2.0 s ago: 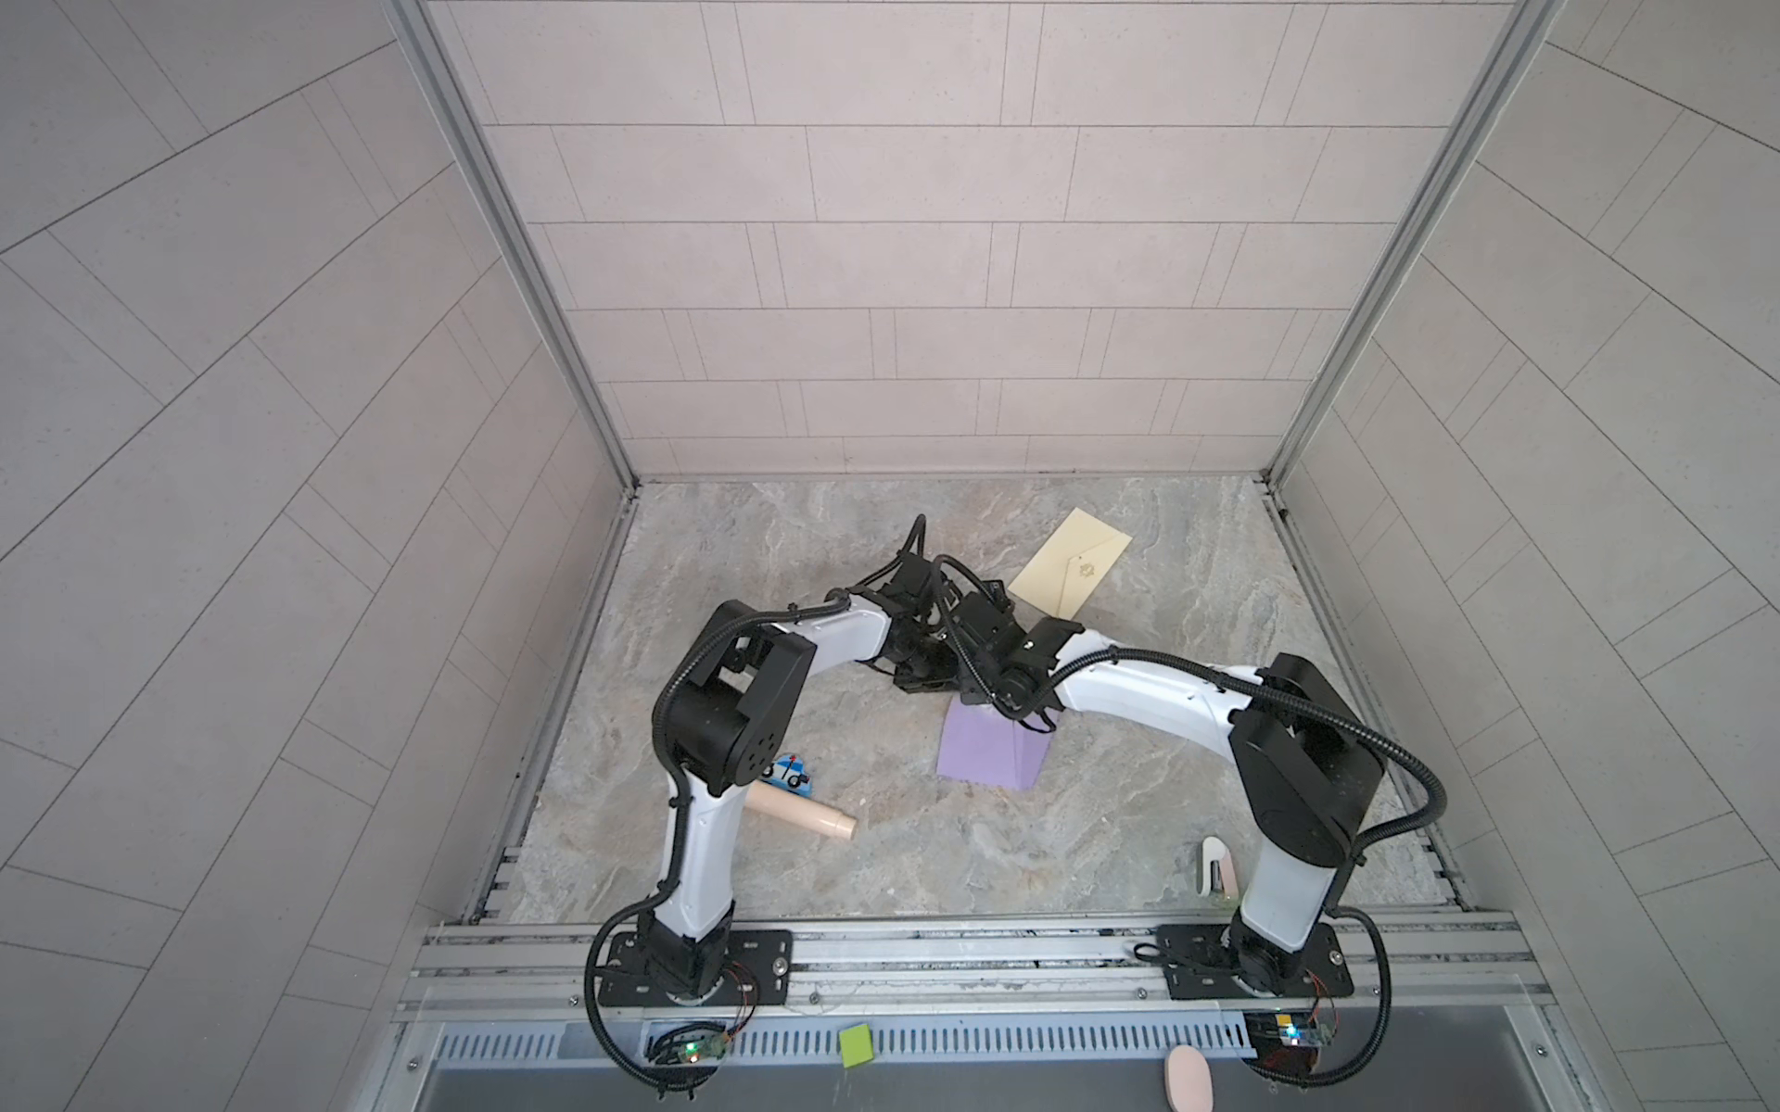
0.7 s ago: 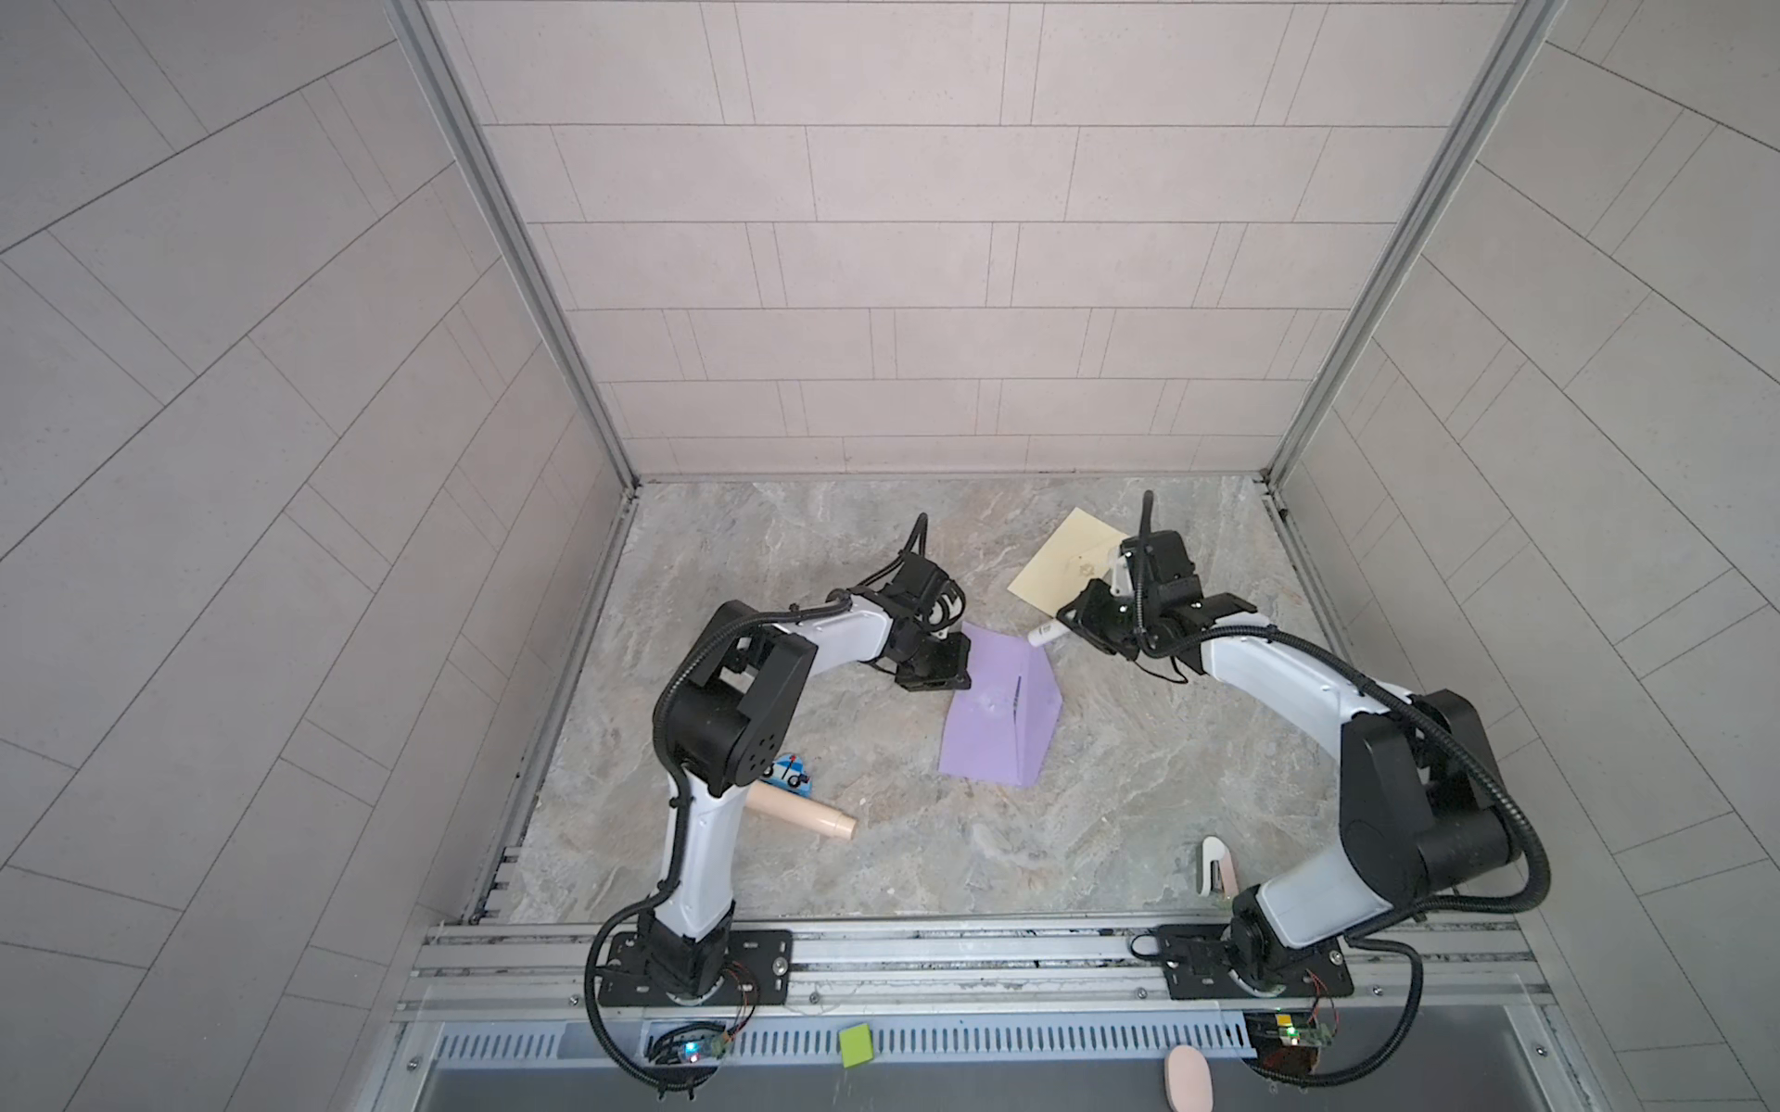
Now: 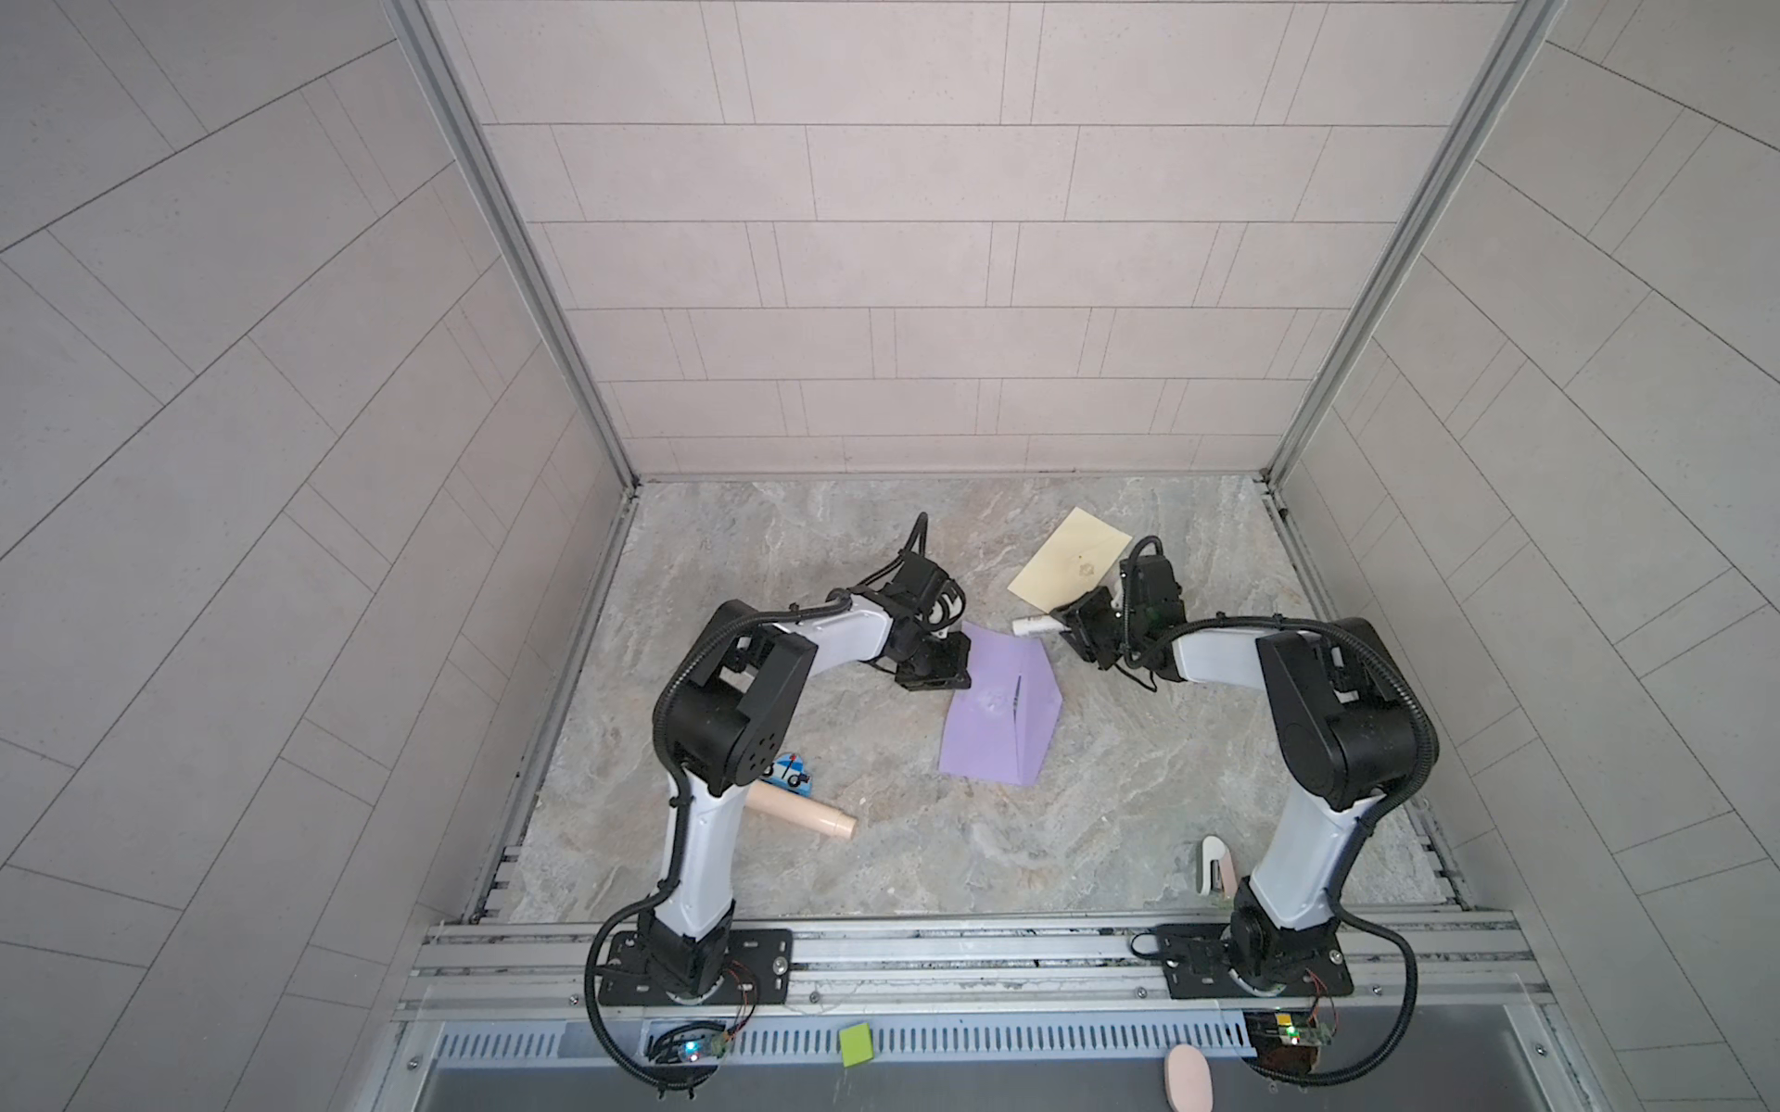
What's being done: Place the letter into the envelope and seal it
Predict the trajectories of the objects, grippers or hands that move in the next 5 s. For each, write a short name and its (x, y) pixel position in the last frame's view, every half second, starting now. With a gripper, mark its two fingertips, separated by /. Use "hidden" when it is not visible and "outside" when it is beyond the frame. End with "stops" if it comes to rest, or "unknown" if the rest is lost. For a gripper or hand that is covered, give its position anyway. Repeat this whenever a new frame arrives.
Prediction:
left gripper: (968, 687)/(968, 676) (968, 687)/(968, 676) (968, 687)/(968, 676) (968, 687)/(968, 676) (968, 687)/(968, 676) (968, 687)/(968, 676) (968, 687)/(968, 676) (968, 685)/(968, 674) (974, 668)/(977, 657) (913, 679)/(916, 666) (870, 698)/(874, 686)
right gripper: (1054, 617)/(1062, 637) (1054, 639)/(1071, 664) (1051, 690)/(1060, 699) (993, 692)/(1002, 703) (985, 691)/(993, 702) (986, 701)/(994, 710) (987, 710)/(996, 718) (1008, 689)/(1016, 699) (1054, 678)/(1062, 689) stops

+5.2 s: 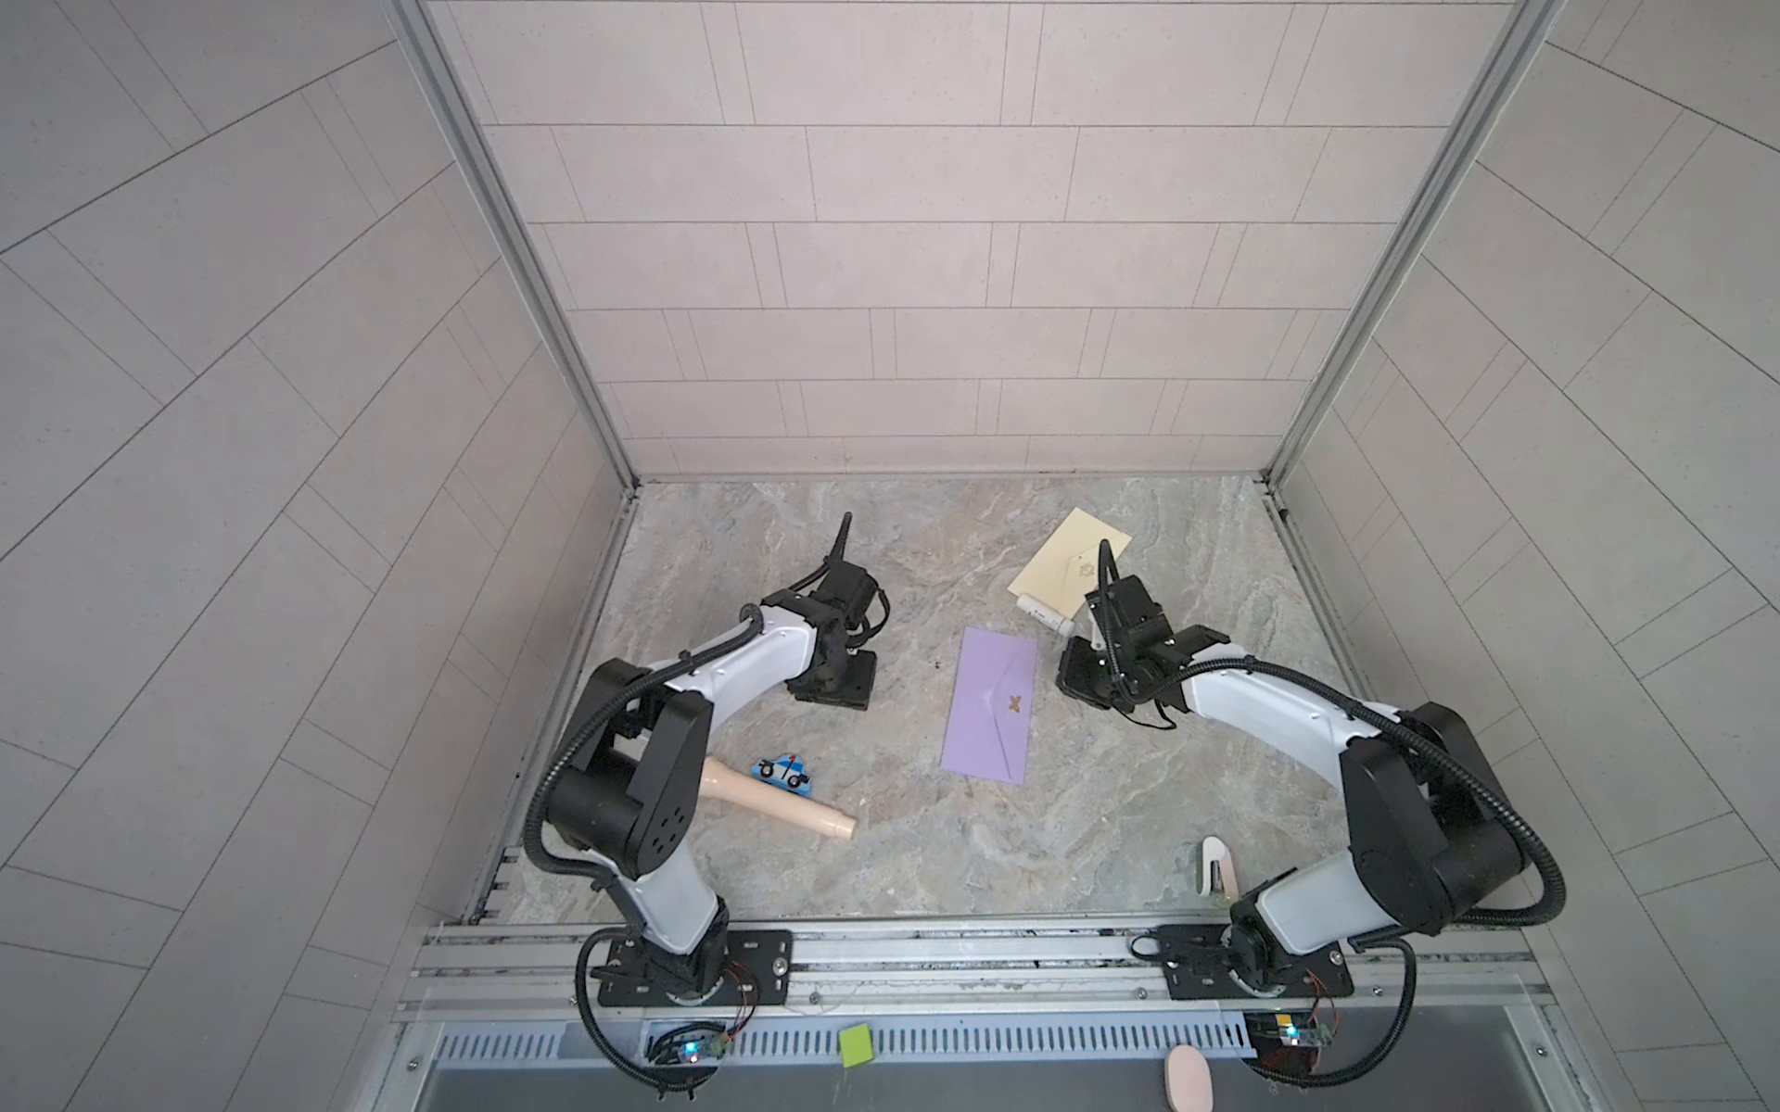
white glue stick: (1043, 614) (1043, 614) (1043, 614) (1043, 614) (1045, 615) (1039, 621) (1044, 621) (1083, 613) (1094, 646) (1064, 628) (1017, 624)
left gripper: (862, 706)/(868, 695) (871, 726)/(879, 712) (876, 723)/(884, 712) (891, 723)/(902, 709) (907, 712)/(927, 687) (911, 716)/(931, 692) (928, 726)/(950, 706) (971, 750)/(991, 731) (976, 739)/(1000, 720) (988, 655)/(1017, 638) (994, 636)/(1014, 617)
right gripper: (1057, 681)/(1065, 692) (1054, 684)/(1062, 695) (1054, 676)/(1062, 689) (1076, 634)/(1086, 646) (1047, 613)/(1064, 625) (1027, 618)/(1047, 627) (1031, 618)/(1051, 627) (1074, 610)/(1088, 621) (1082, 647)/(1097, 659) (1051, 643)/(1070, 659) (1008, 644)/(1027, 659)

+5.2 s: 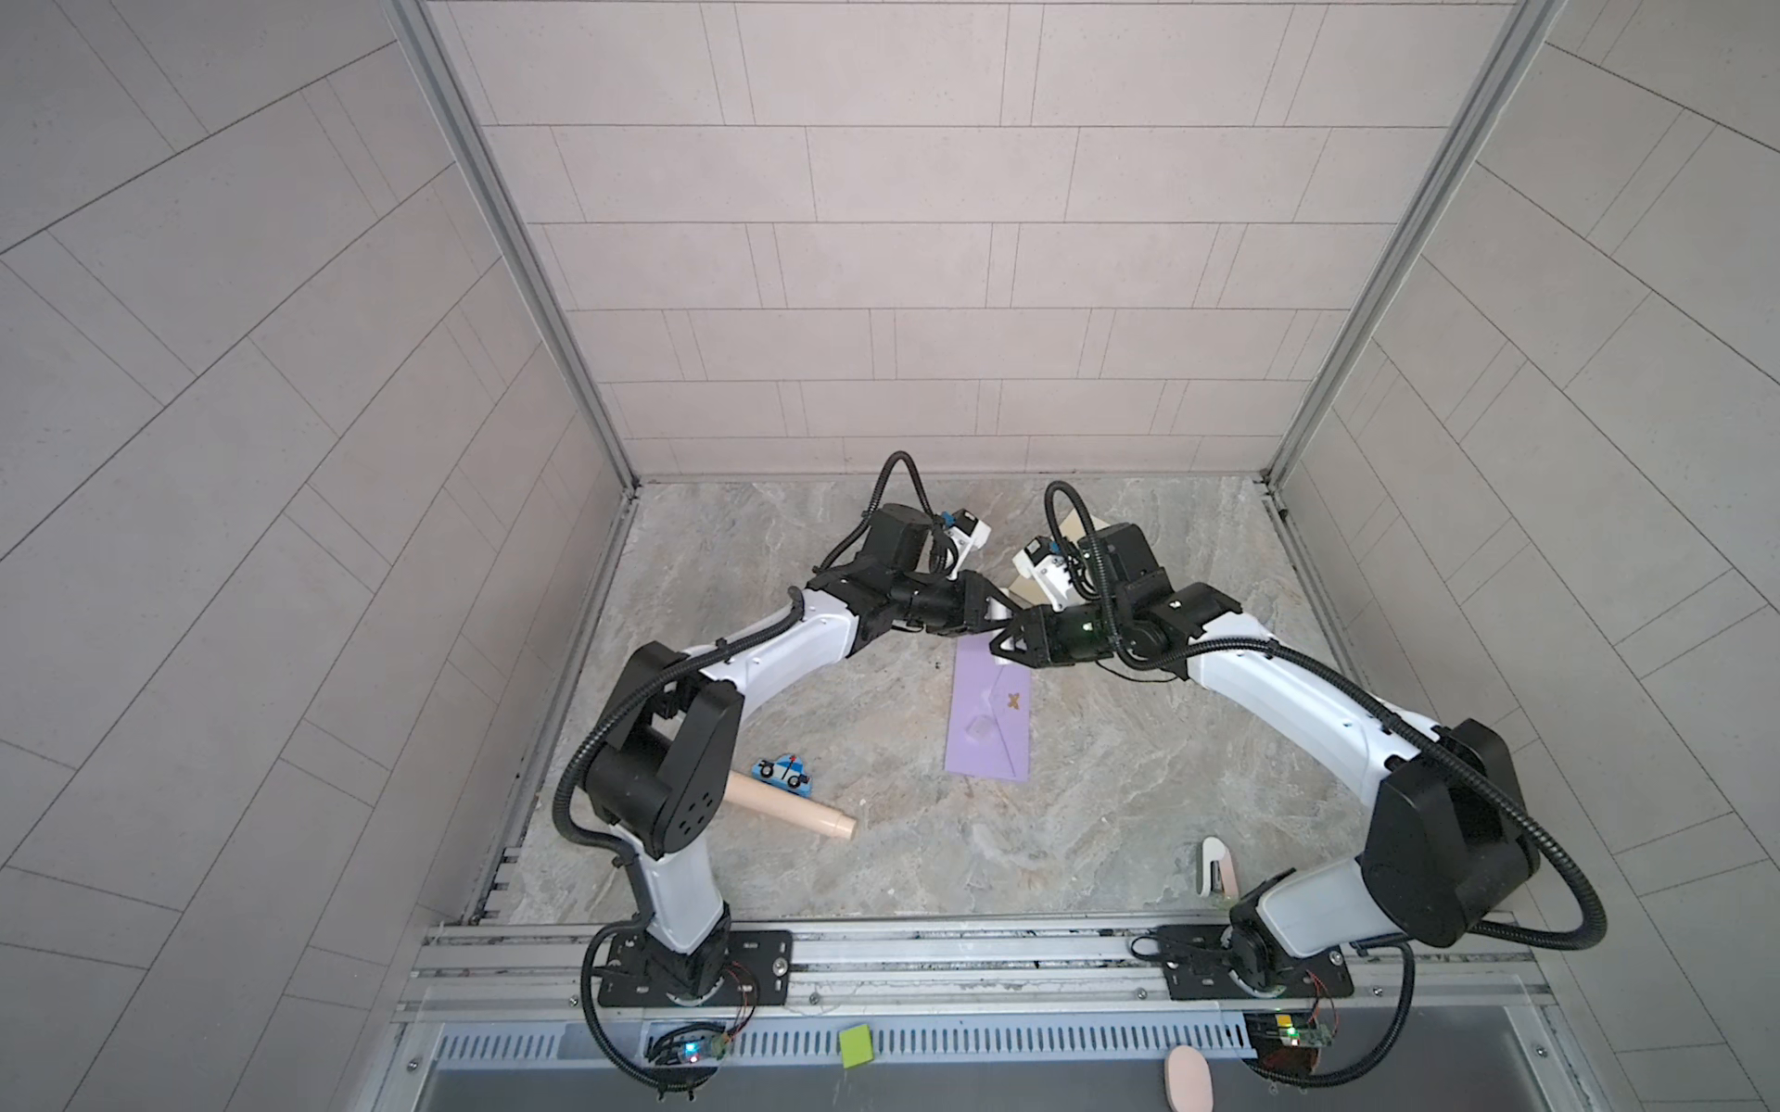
white glue stick: (998, 623) (991, 614) (989, 607) hidden hidden (984, 600) (989, 592) (990, 587) hidden (997, 584) (1009, 550)
left gripper: (996, 628)/(1012, 609) (990, 609)/(1009, 593) (987, 596)/(1007, 582) (976, 592)/(993, 576) (971, 591)/(990, 577) (976, 589)/(1000, 578) (980, 580)/(1008, 569) (978, 580)/(1003, 568) (968, 592)/(987, 578) (982, 574)/(1010, 557) (993, 542)/(1021, 520)
right gripper: (990, 645)/(1010, 659) (976, 635)/(999, 648) (971, 628)/(996, 642) (972, 627)/(988, 646) (978, 623)/(990, 642) (986, 619)/(1001, 634) (984, 614)/(1002, 627) (973, 614)/(991, 629) (960, 628)/(973, 651) (1008, 586)/(1026, 608) (1004, 570)/(1026, 564)

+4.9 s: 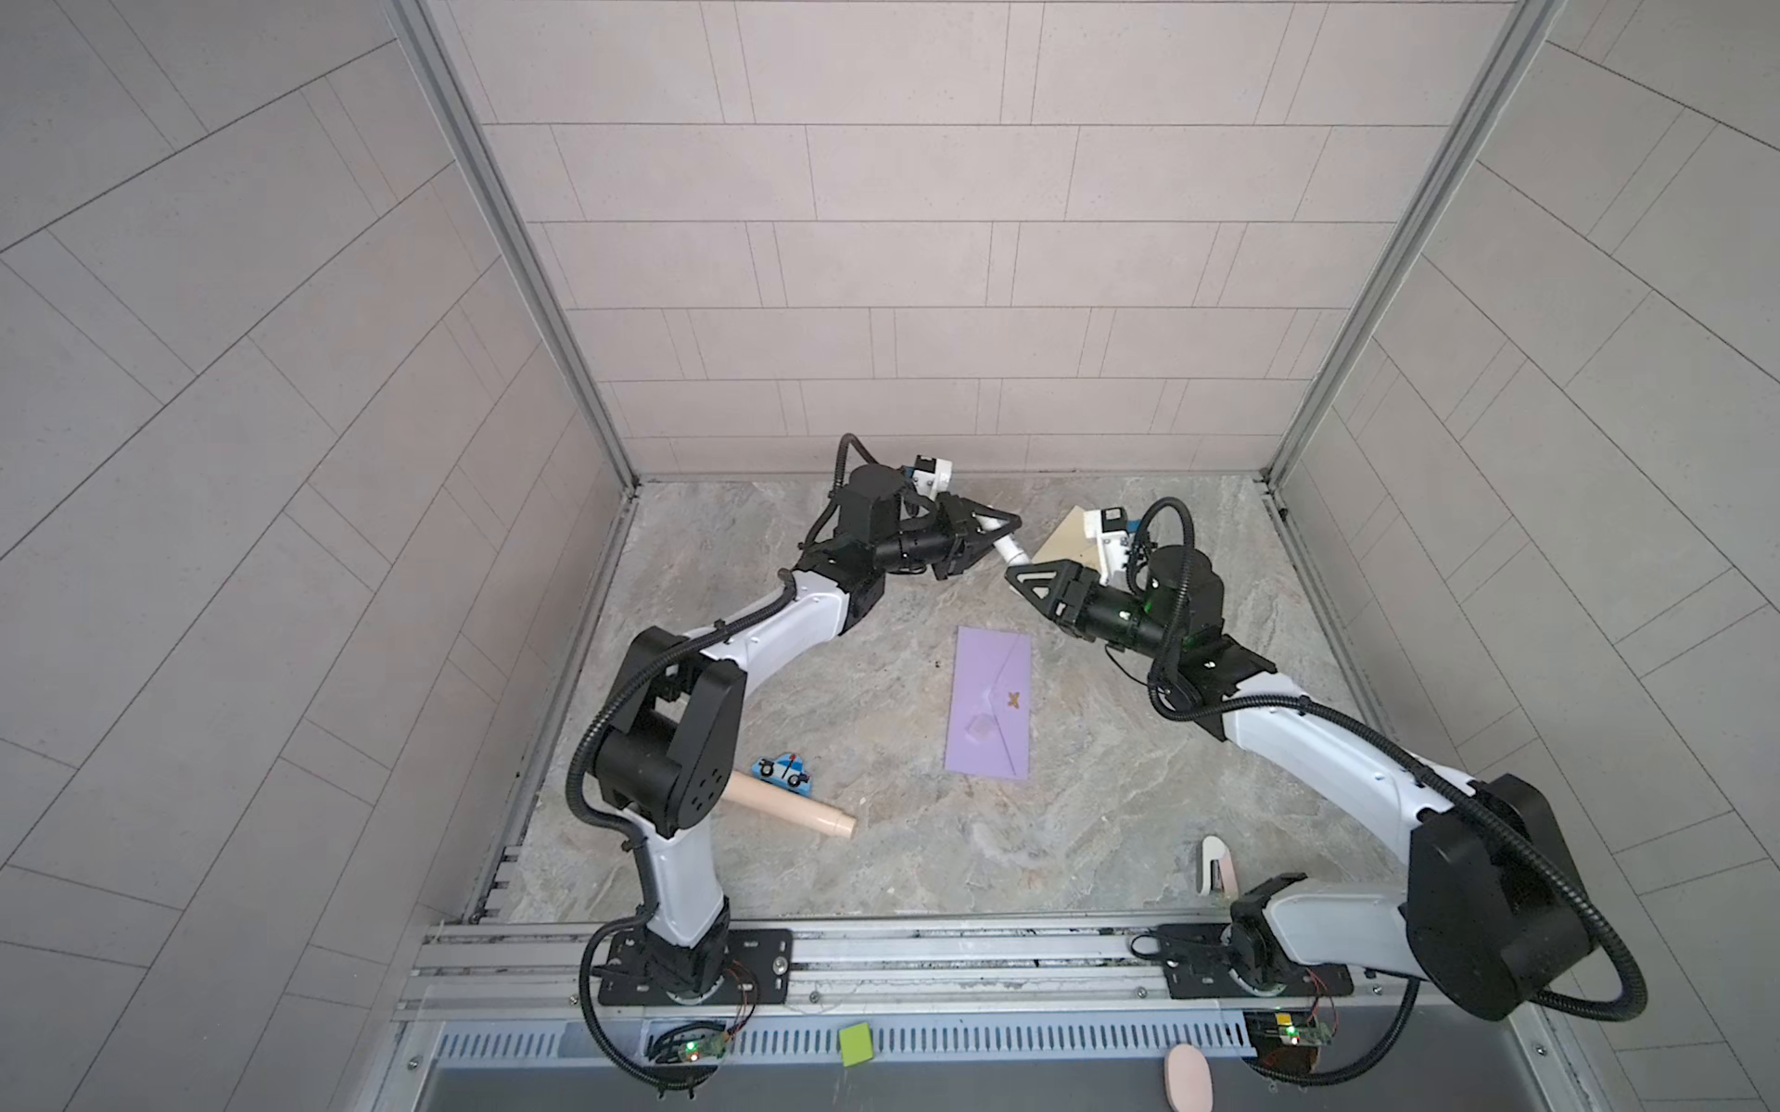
white glue stick: (1010, 550) (1007, 548) (1001, 548) (1055, 569) (1087, 587) (1085, 600) (1070, 632) (1033, 677) (1008, 707) (998, 721) (996, 728)
left gripper: (993, 542)/(1021, 520) (993, 542)/(1021, 520) (990, 542)/(1018, 523) (978, 674)/(1001, 655) (971, 754)/(991, 735) (973, 756)/(995, 736) (970, 757)/(991, 735) (960, 758)/(980, 732) (952, 759)/(975, 729) (945, 766)/(973, 735) (941, 773)/(971, 743)
right gripper: (1004, 573)/(1026, 567) (1001, 559)/(1023, 553) (998, 556)/(1018, 550) (1058, 582)/(1074, 573) (1092, 603)/(1106, 592) (1091, 615)/(1103, 606) (1078, 646)/(1088, 634) (1047, 689)/(1054, 676) (1025, 714)/(1030, 702) (1015, 727)/(1020, 716) (1012, 734)/(1017, 723)

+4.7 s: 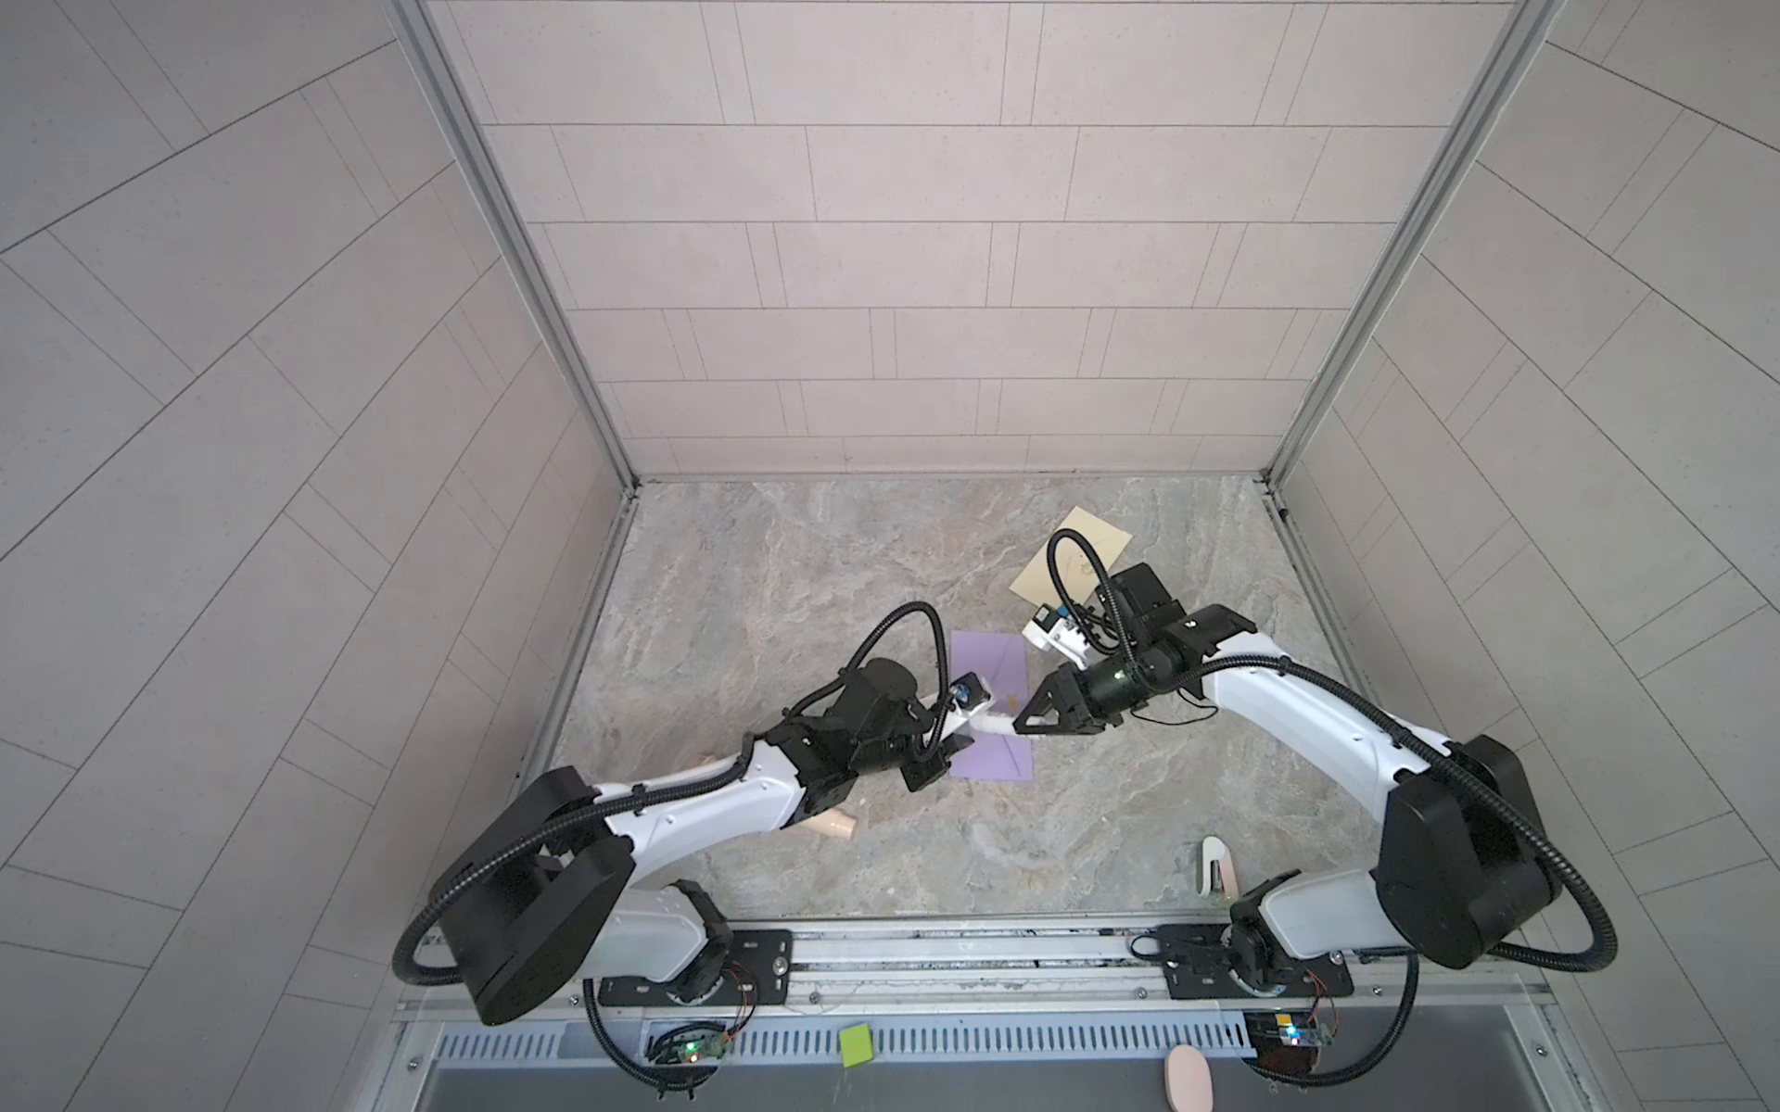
left gripper: (943, 770)/(973, 739) (936, 780)/(965, 749) (927, 795)/(953, 764) (923, 801)/(949, 771) stops

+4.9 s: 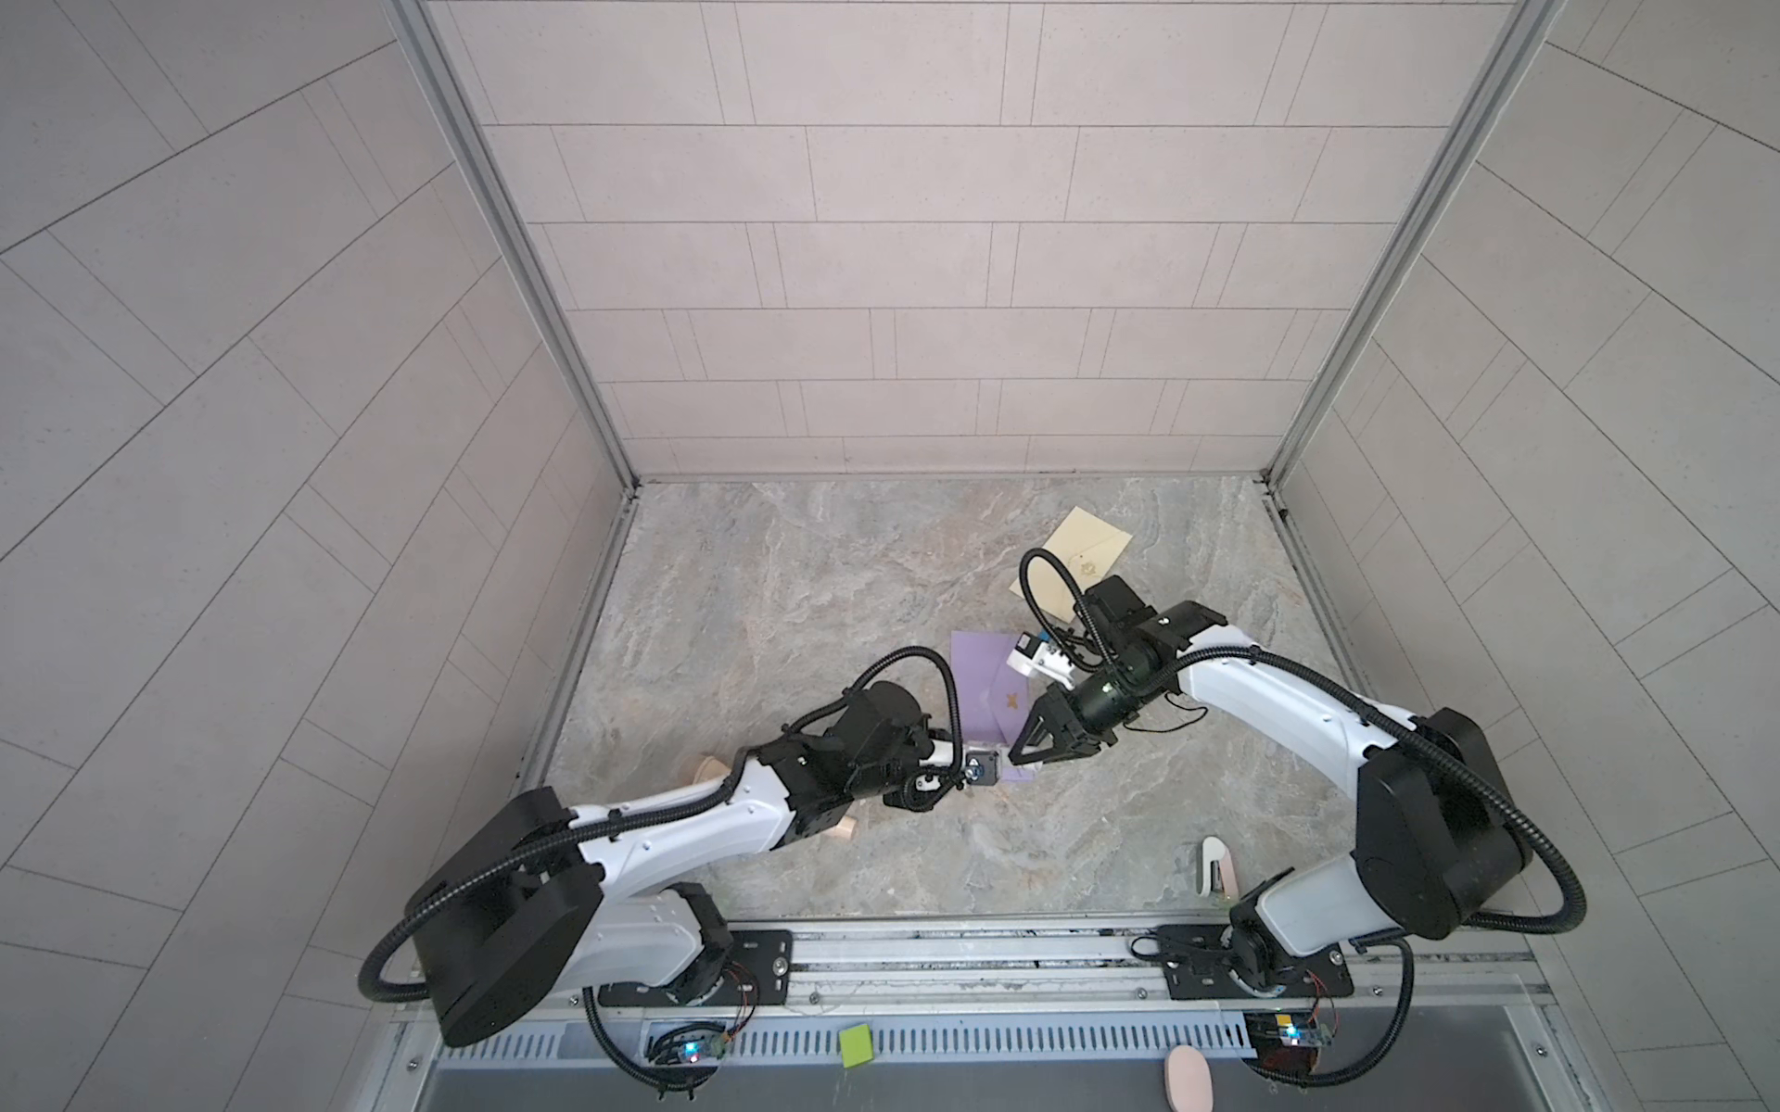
white glue stick: (998, 751) (998, 751) (1032, 703) (1035, 709) (1026, 725) (1019, 733) (1012, 742) stops
left gripper: (926, 809)/(957, 781) (934, 803)/(962, 776) (976, 784)/(1004, 748) (982, 790)/(1010, 756) (985, 791)/(1012, 760) (958, 752)/(979, 721) (914, 690)/(923, 658) (882, 646)/(882, 612) stops
right gripper: (1010, 762)/(1012, 751) (1010, 762)/(1012, 751) (1046, 717)/(1051, 703) (1051, 720)/(1057, 706) (1040, 734)/(1046, 723) (1032, 741)/(1035, 729) (1022, 748)/(1022, 735) stops

